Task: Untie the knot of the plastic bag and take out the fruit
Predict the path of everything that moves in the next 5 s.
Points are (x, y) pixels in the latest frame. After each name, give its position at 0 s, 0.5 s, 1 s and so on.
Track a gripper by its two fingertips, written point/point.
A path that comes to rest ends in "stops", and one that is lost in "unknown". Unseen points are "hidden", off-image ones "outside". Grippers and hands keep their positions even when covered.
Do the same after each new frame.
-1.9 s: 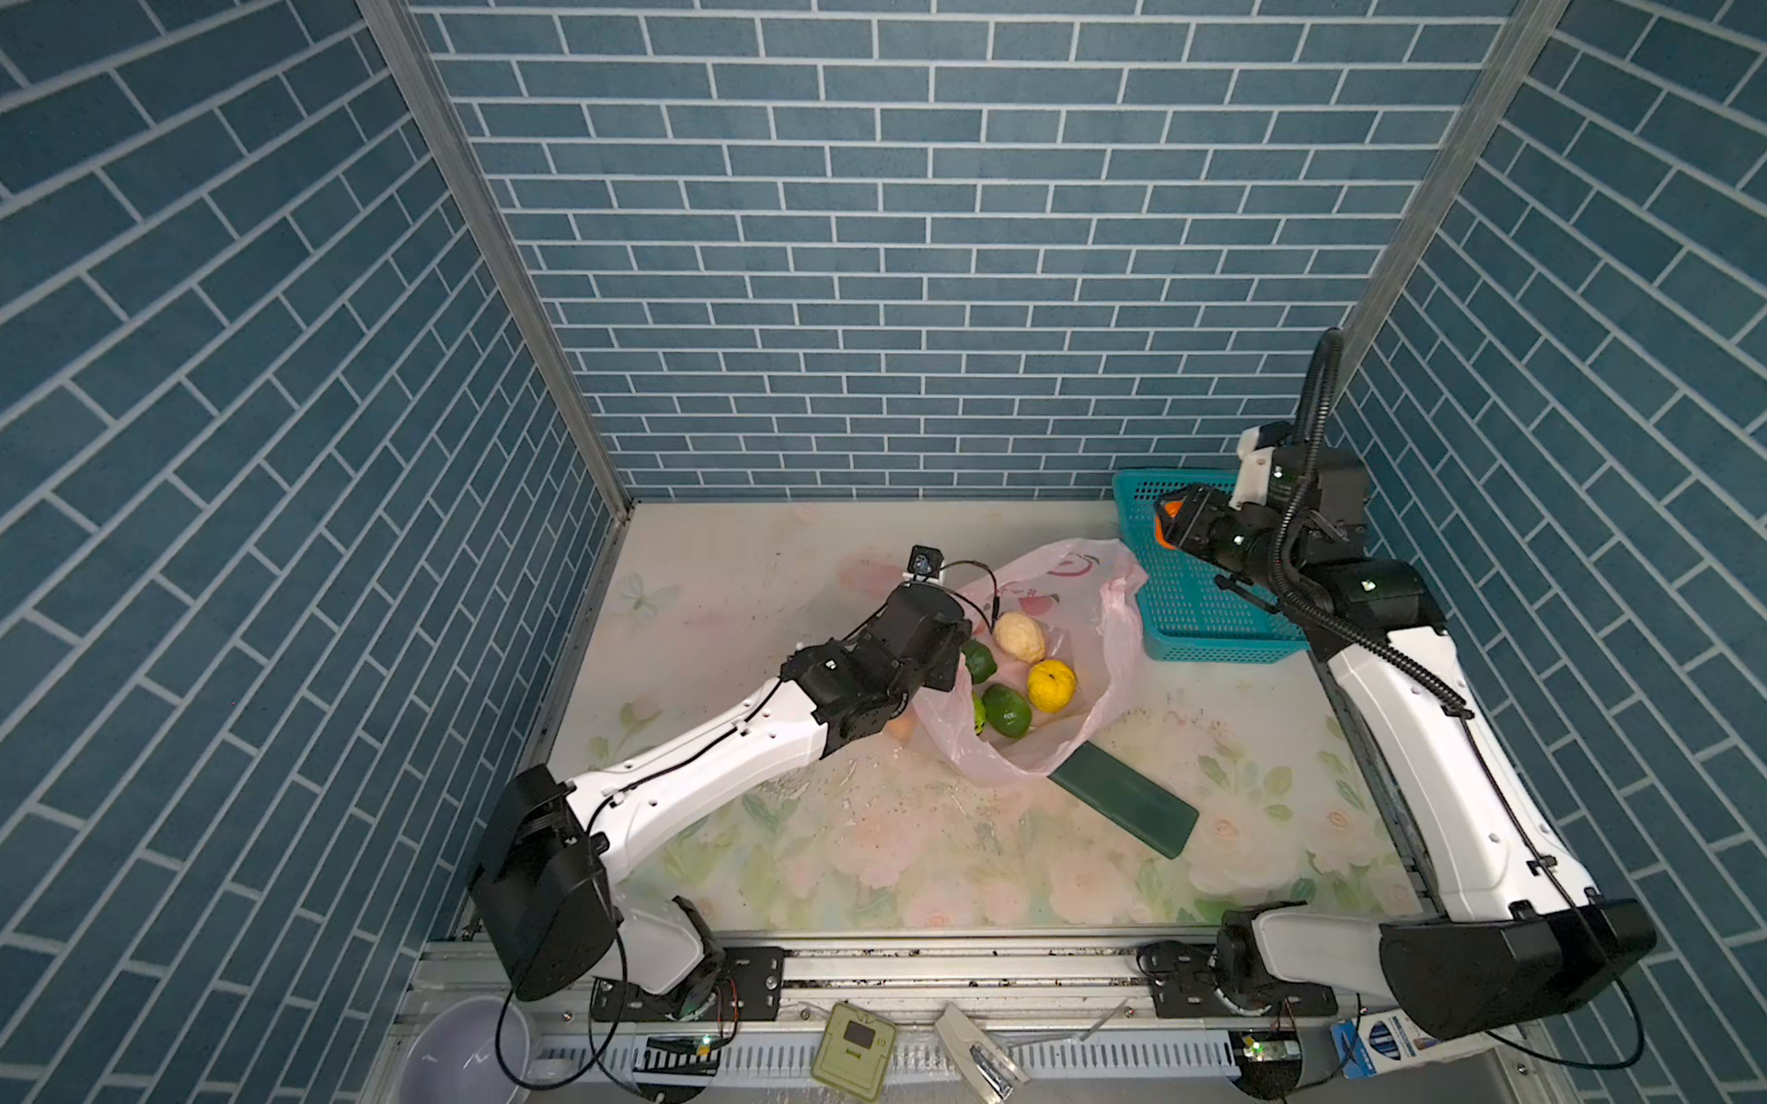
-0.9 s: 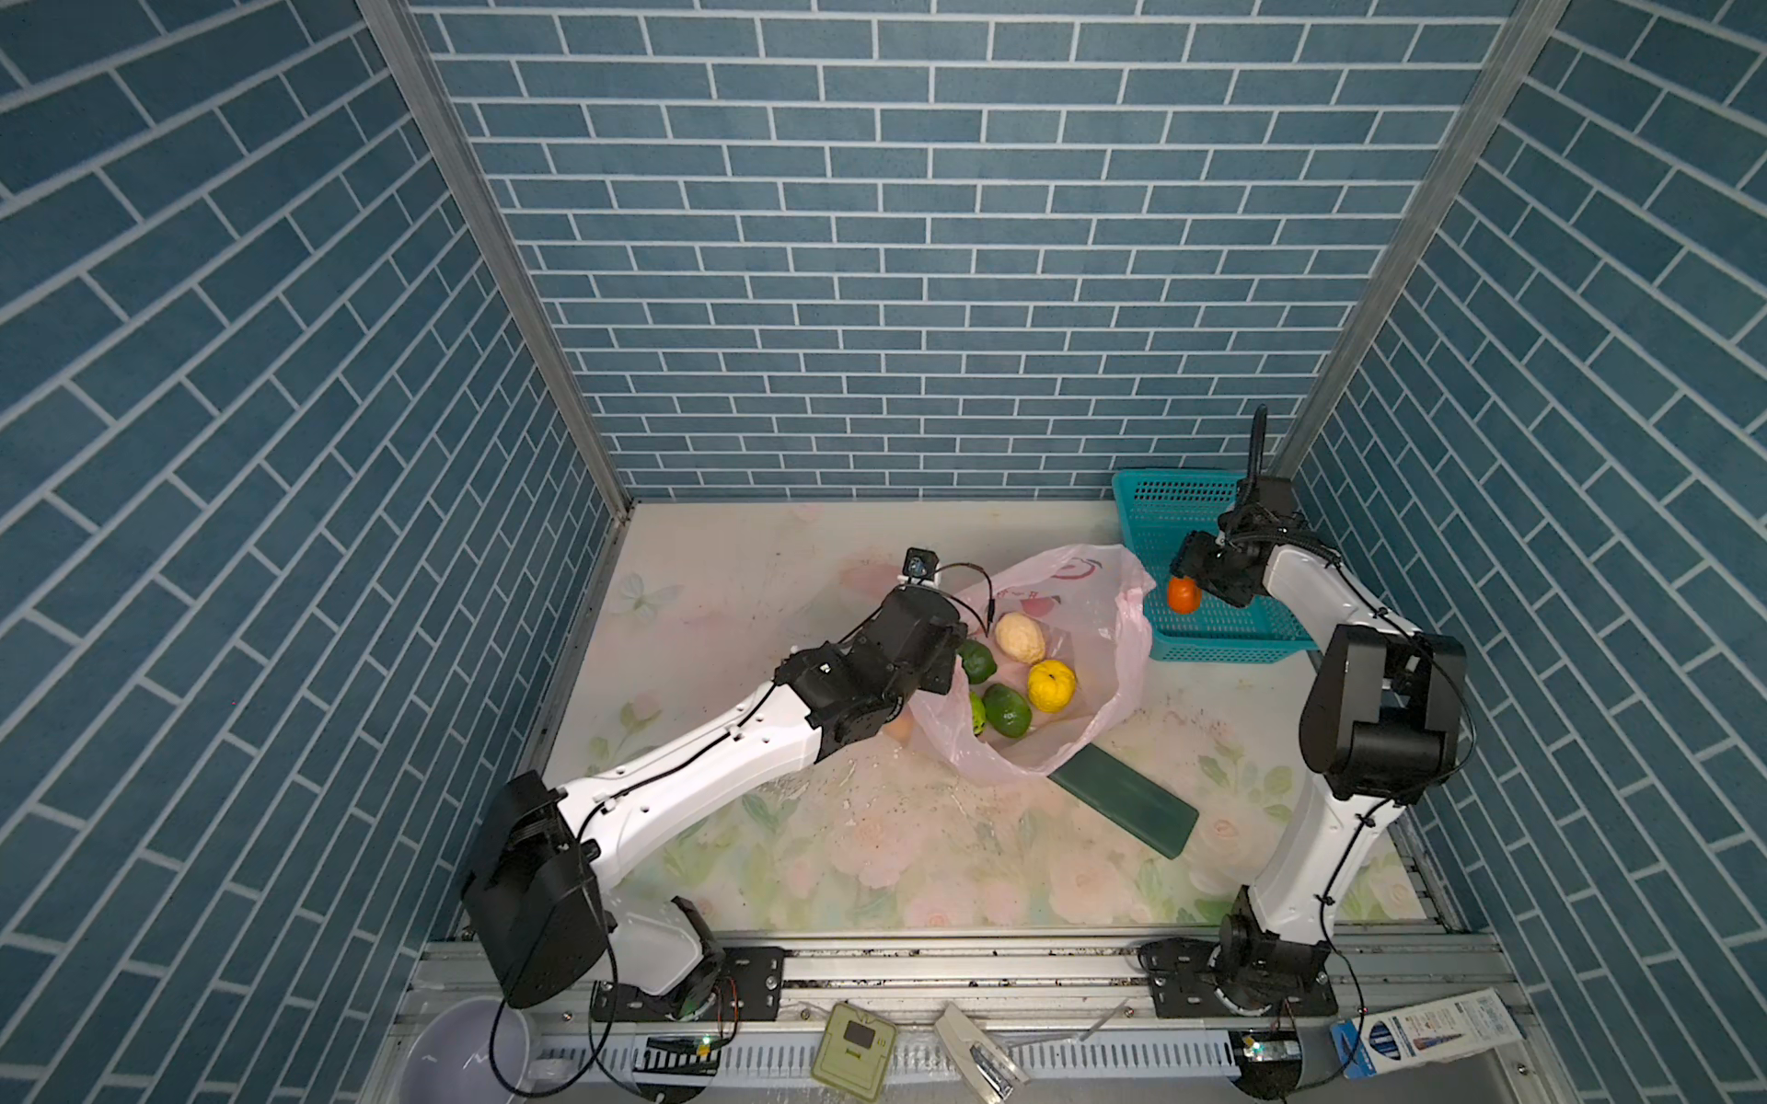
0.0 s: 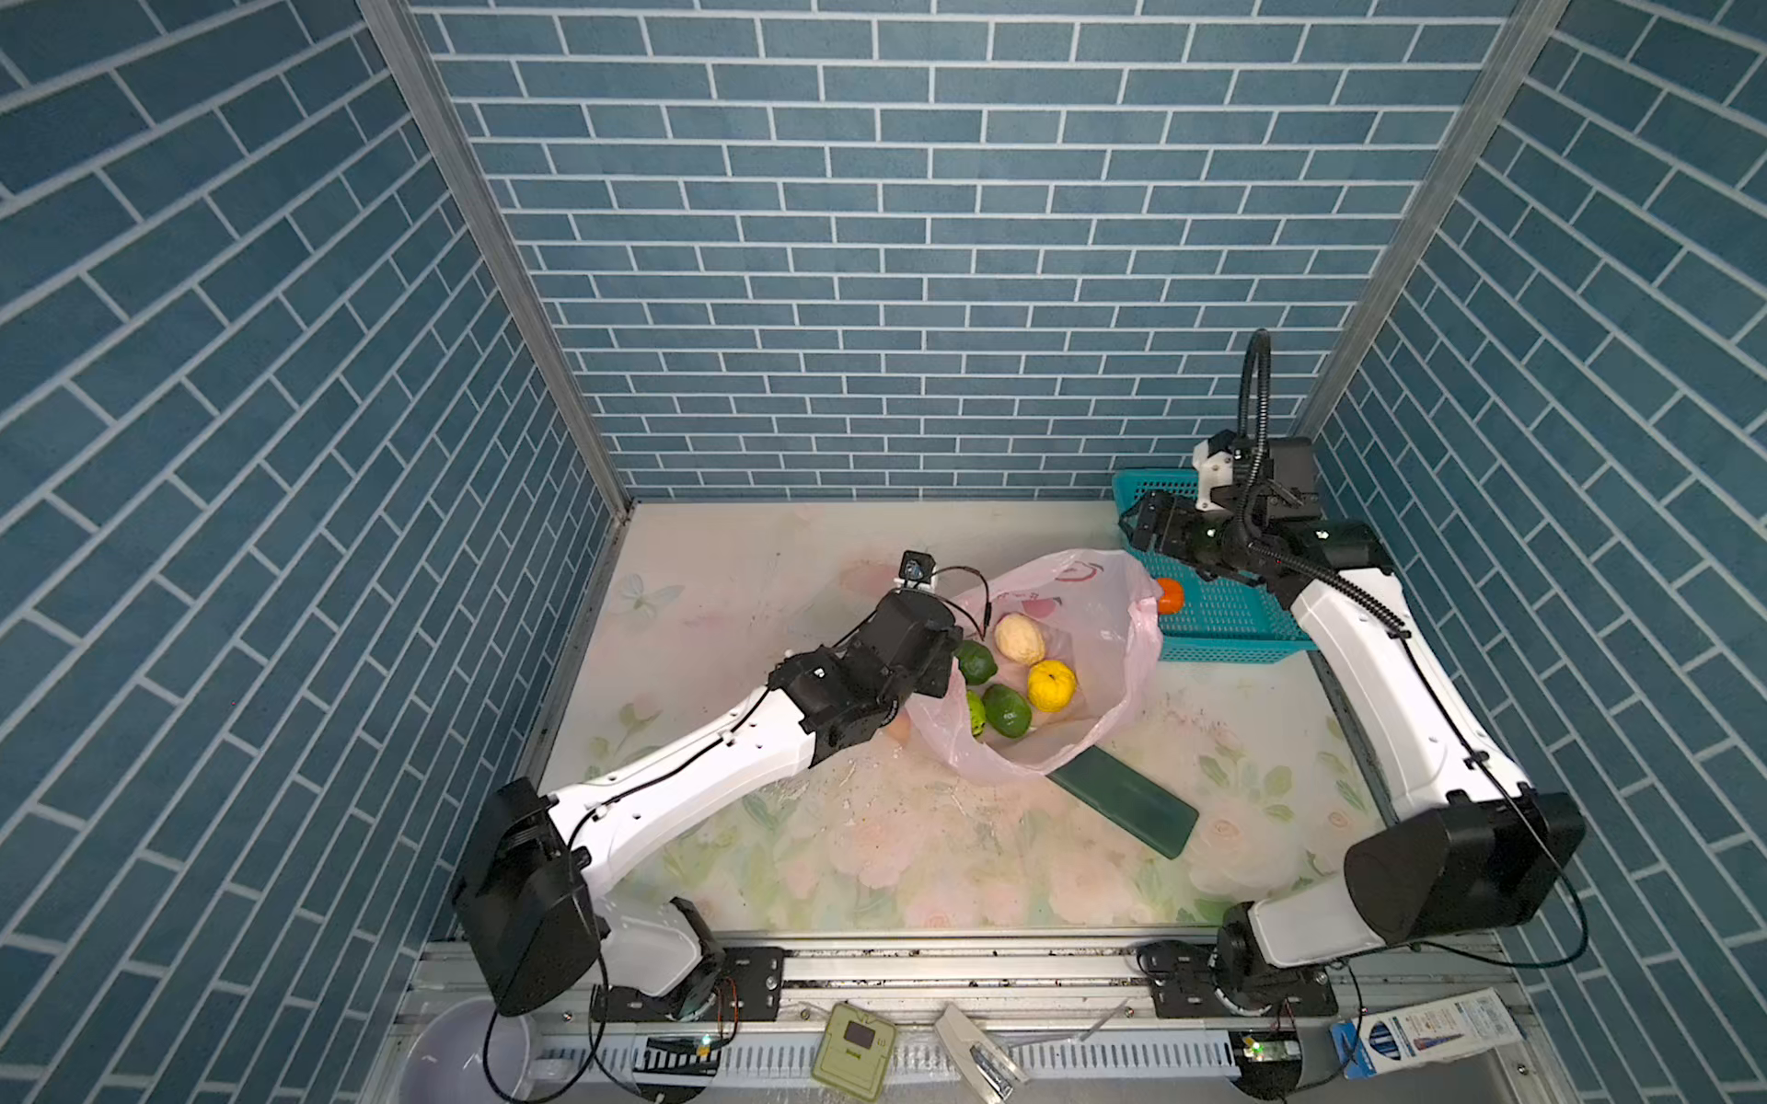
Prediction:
pink plastic bag: (1035, 668) (1033, 670) (1034, 671) (1037, 671) (1022, 682) (1009, 695) (1005, 703) (986, 712) stops
left gripper: (933, 690)/(941, 684) (931, 692)/(939, 686) (927, 693)/(935, 687) (919, 693)/(927, 687) (898, 712)/(906, 706) (890, 731)/(898, 725) (897, 739)/(905, 734) (892, 761)/(900, 756) (894, 751)/(903, 746) stops
right gripper: (1121, 519)/(1138, 546) (1020, 580)/(1031, 617) (983, 656)/(995, 696) (984, 698)/(996, 732) (956, 718)/(970, 750) (946, 733)/(959, 769) (962, 739)/(968, 780) (932, 701)/(944, 737) stops

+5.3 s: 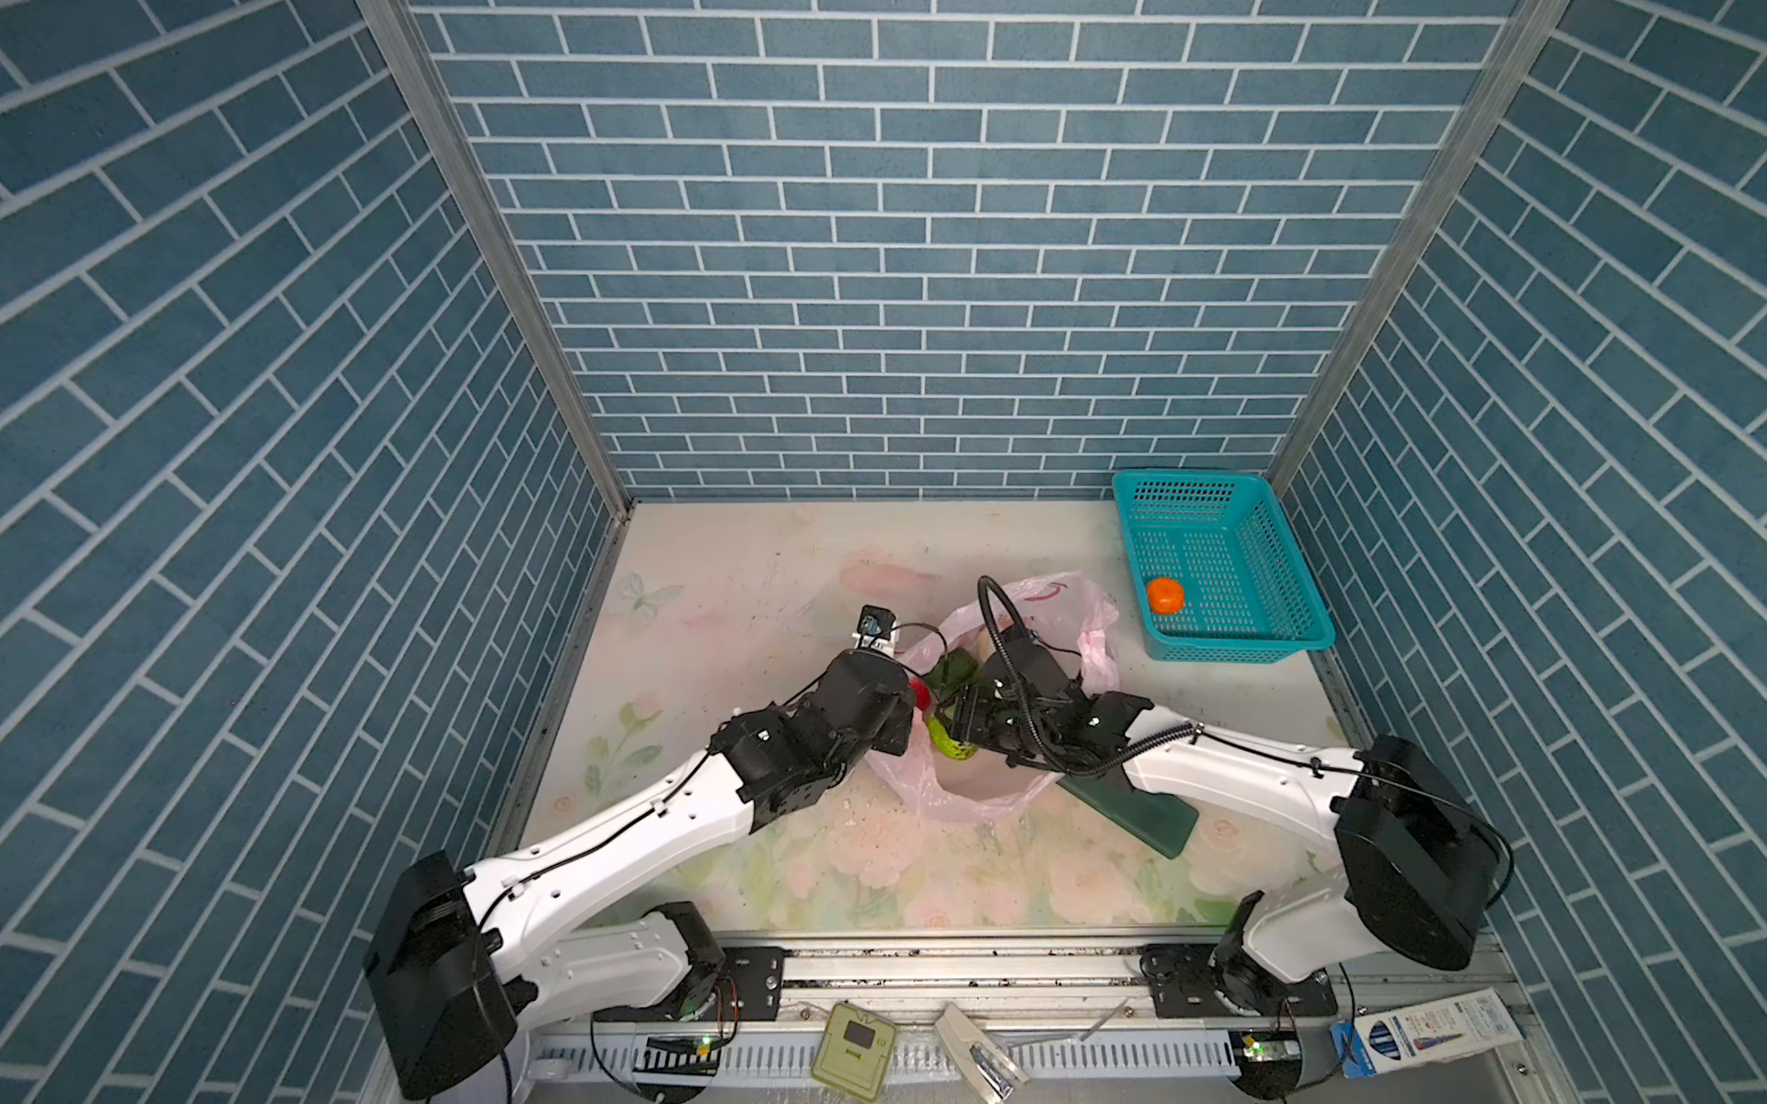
light green bumpy fruit: (953, 731) (963, 696) (979, 655) (963, 624) (998, 552) (1105, 542) (1212, 533) (1223, 604) (1220, 591) (1235, 594) (1242, 596)
dark green avocado: hidden hidden (1005, 709) (1004, 716) (998, 718) (984, 721) (969, 723) stops
cream round fruit: hidden hidden (1030, 676) (1029, 677) (1022, 673) (1004, 673) (986, 673) (986, 673) (986, 676) (986, 676) hidden
small red fruit: (919, 693) hidden (944, 704) (939, 699) (927, 703) (914, 709) (900, 715) stops
left gripper: (894, 742)/(903, 737) (901, 726)/(909, 720) (907, 715)/(915, 709) (911, 709)/(919, 703) (898, 708)/(906, 702) (880, 713)/(888, 707) (861, 718)/(870, 712) (864, 731)/(873, 726) stops
right gripper: (941, 712)/(958, 745) (948, 673)/(964, 710) (963, 630)/(981, 671) (951, 598)/(969, 639) (984, 530)/(1006, 571) (1093, 522)/(1113, 560) (1201, 513)/(1220, 549) (1190, 552)/(1218, 585) (1165, 524)/(1182, 549) (1025, 604)/(1050, 643) (944, 691)/(977, 738)

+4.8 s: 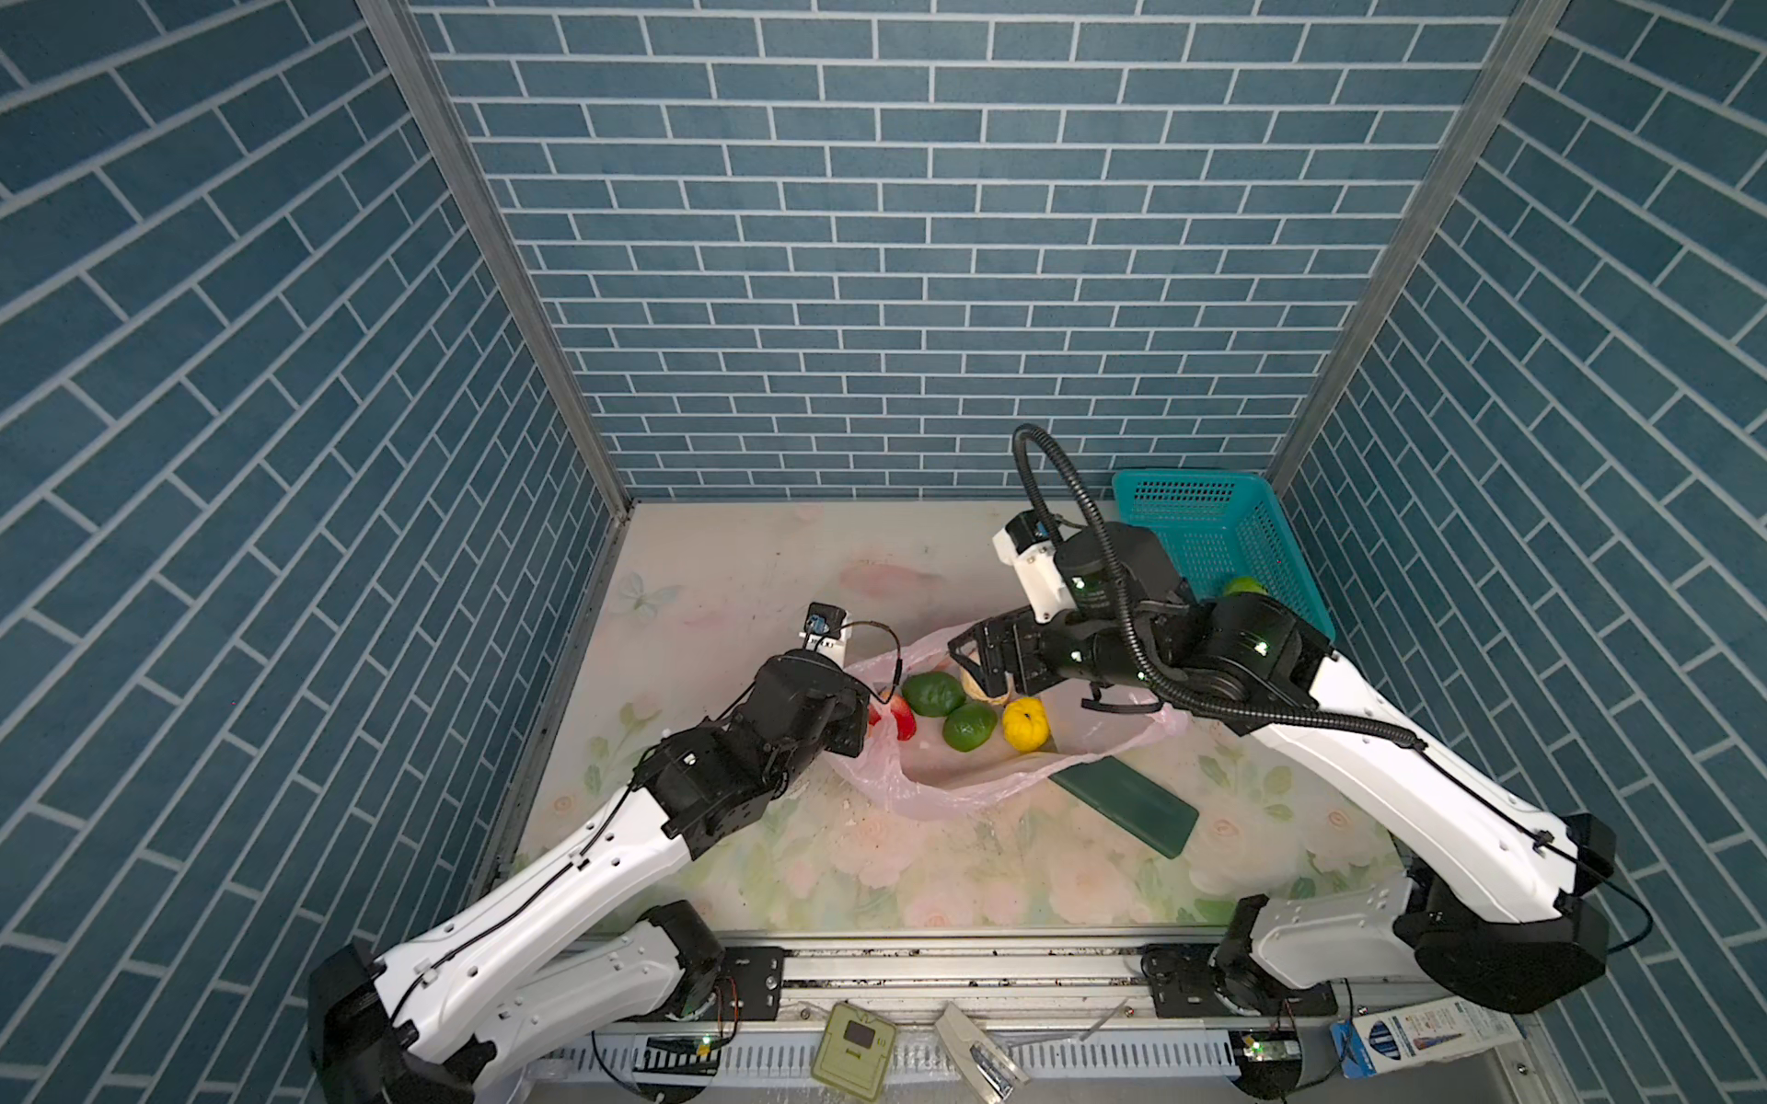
dark green avocado: (969, 723) (966, 724) hidden hidden (944, 723) hidden (947, 720) (941, 716) (943, 715) (939, 710) (933, 697)
left gripper: (859, 737)/(867, 731) (859, 735)/(868, 729) (868, 733)/(876, 728) (870, 753)/(878, 748) (867, 782)/(876, 776) (872, 793)/(880, 788) (880, 786)/(888, 781) (883, 784)/(892, 778) (883, 782)/(892, 777) (887, 774)/(895, 769) (887, 767)/(896, 761)
right gripper: (950, 646)/(980, 693) (944, 725)/(974, 769) (934, 752)/(955, 794) (926, 743)/(940, 784) (928, 739)/(937, 781) (941, 761)/(951, 802) (929, 714)/(940, 750) (922, 708)/(936, 741) (924, 705)/(938, 740) (922, 704)/(935, 743) (921, 687)/(936, 729)

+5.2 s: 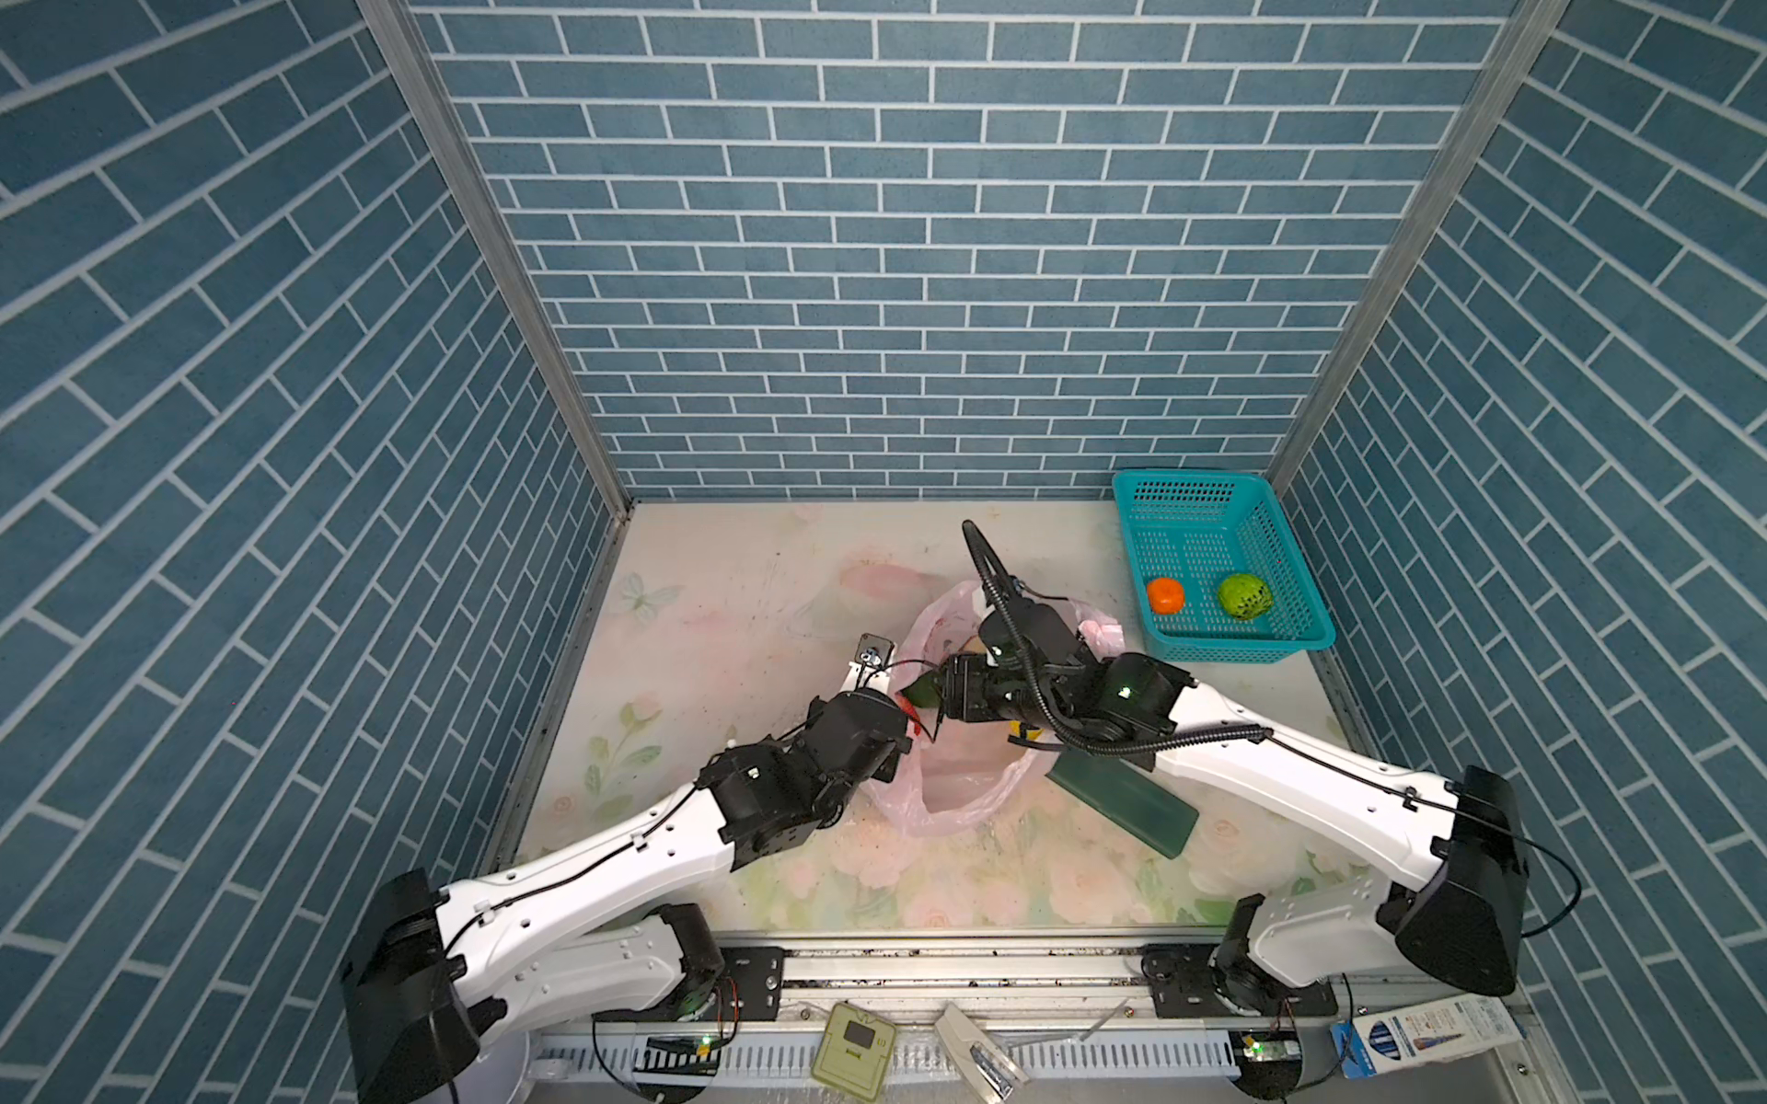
dark green avocado: (931, 690) (950, 640) (914, 615) (950, 541) (1106, 497) (1171, 540) (1199, 611) (1186, 618) (1174, 615) hidden (1171, 615)
left gripper: (886, 765)/(894, 759) (886, 762)/(894, 756) (886, 759)/(894, 753) (892, 753)/(900, 748) (884, 744)/(893, 738) (875, 734)/(884, 729) (870, 731)/(878, 725) stops
right gripper: (922, 676)/(939, 718) (931, 629)/(947, 668) (894, 604)/(908, 643) (931, 524)/(944, 566) (1093, 481)/(1107, 520) (1158, 525)/(1175, 559) (1181, 564)/(1209, 597) (1135, 516)/(1158, 551) (1021, 521)/(1051, 560) (922, 619)/(956, 655) (955, 707)/(972, 745)

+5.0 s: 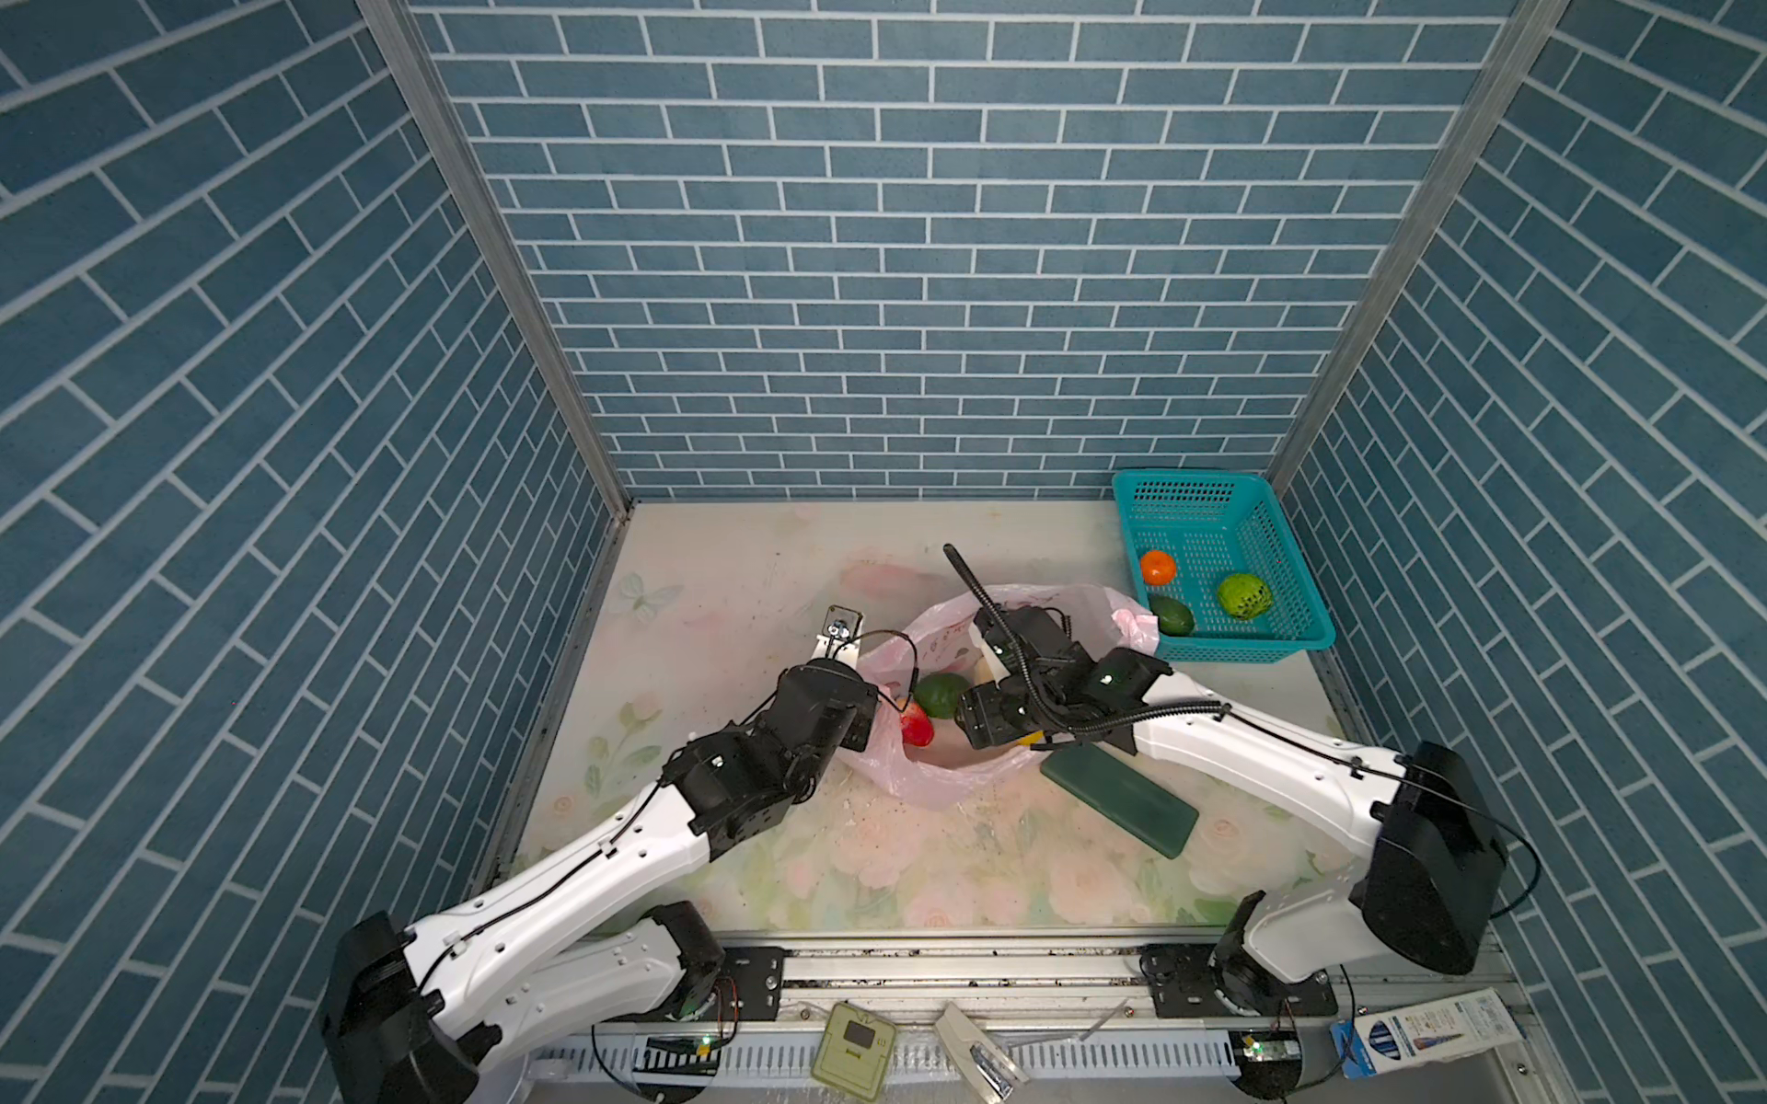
pink plastic bag: (988, 693) (939, 688) (945, 707) (949, 722) (948, 726) (951, 718) (954, 709) stops
dark green avocado: (941, 696) (906, 682) (920, 682) (923, 687) (922, 688) (924, 684) (925, 682) hidden (925, 671) (925, 675) hidden
yellow fruit: (1027, 726) hidden hidden hidden hidden hidden hidden hidden (986, 679) (978, 686) (969, 686)
cream round fruit: (994, 671) hidden hidden hidden hidden hidden hidden hidden hidden (950, 671) (945, 664)
small red fruit: (917, 729) (884, 710) (887, 719) (891, 727) (892, 725) (892, 720) (892, 718) (892, 718) (892, 715) (892, 717) hidden
left gripper: (861, 737)/(870, 731) (822, 710)/(830, 704) (854, 761)/(862, 755) (867, 783)/(875, 777) stops
right gripper: (955, 707)/(972, 745) (907, 709)/(920, 738) (928, 709)/(937, 747) (954, 718)/(960, 760) (933, 697)/(941, 737) (925, 673)/(935, 711) (927, 666)/(935, 701) (910, 672)/(918, 707) (939, 652)/(948, 685) (947, 663)/(955, 698) (934, 667)/(944, 704)

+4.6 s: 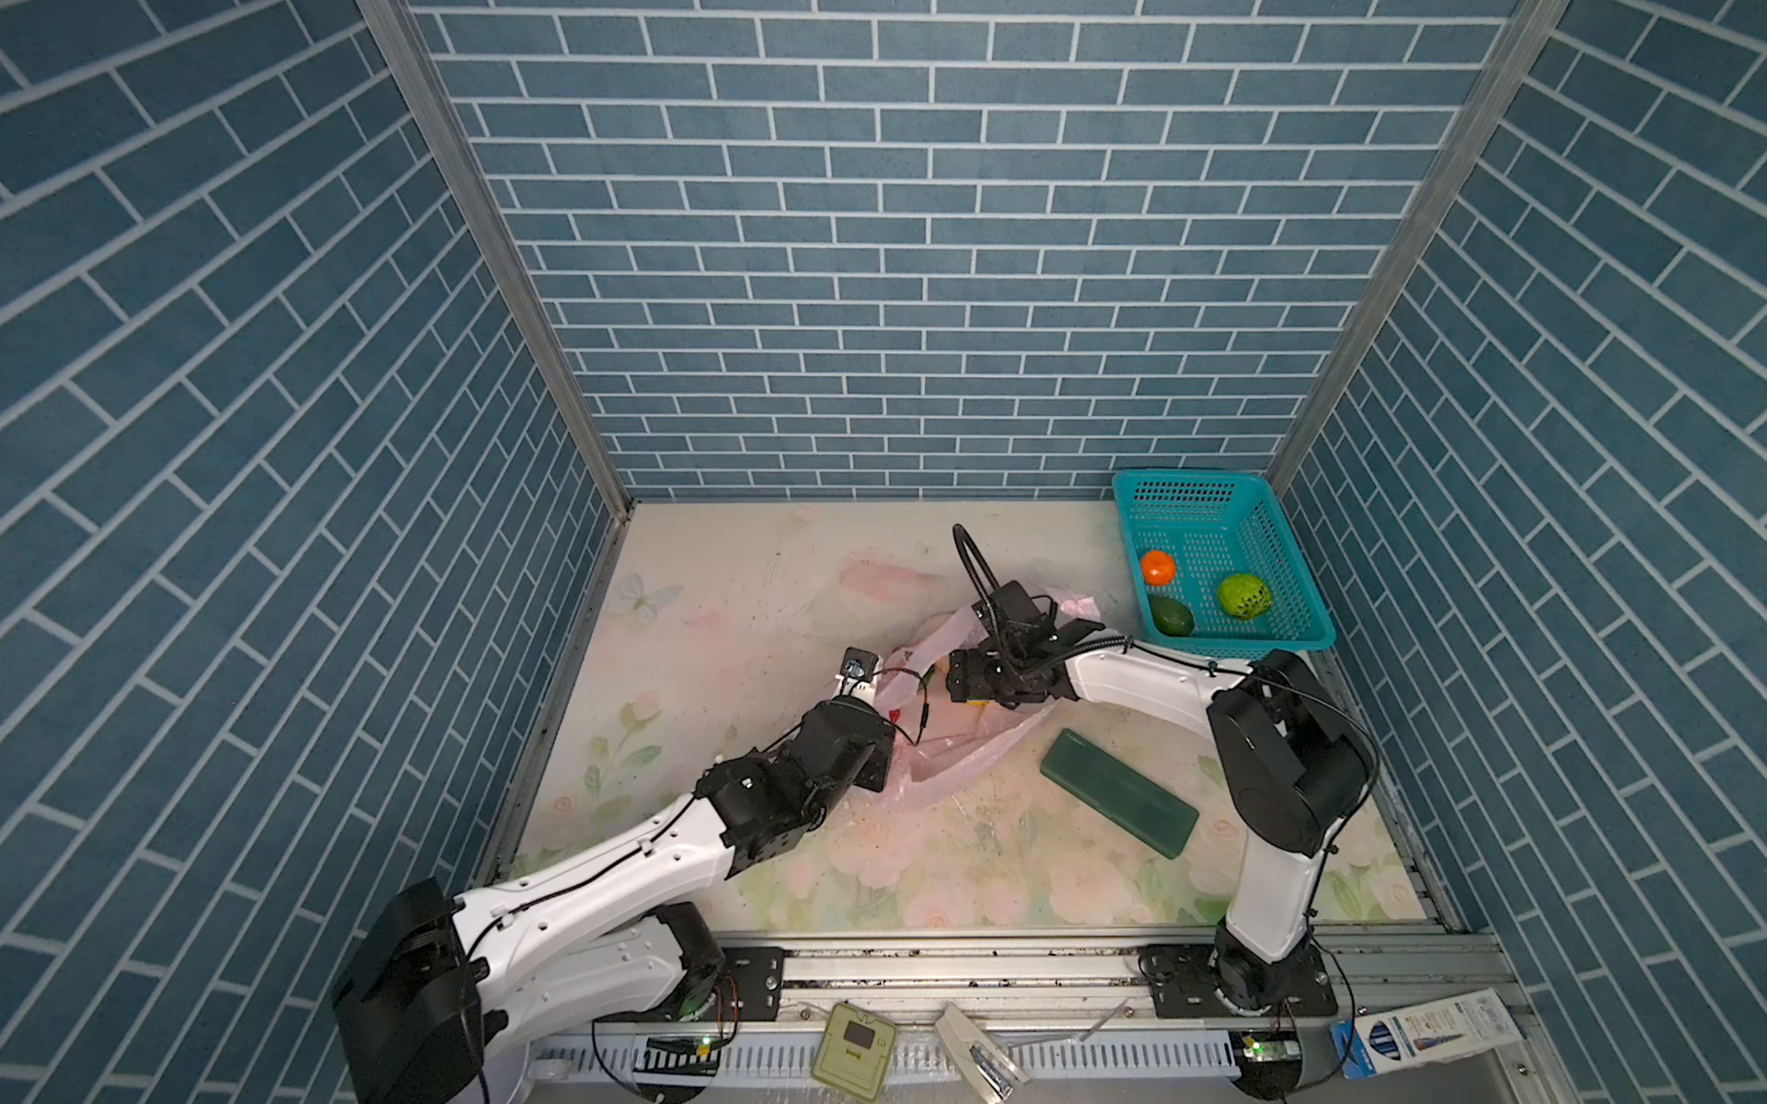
yellow fruit: (977, 687) (968, 685) (958, 687) (960, 687) (958, 687) (953, 686) (942, 691) (949, 669) (982, 618) (1015, 566) (1044, 522)
right gripper: (947, 665)/(955, 701) (932, 667)/(942, 705) (908, 654)/(917, 690) (908, 662)/(922, 696) (916, 670)/(935, 705) (932, 667)/(949, 701) (928, 676)/(948, 716) (938, 653)/(960, 699) (972, 601)/(994, 645) (1006, 550)/(1028, 591) (1035, 505)/(1057, 544)

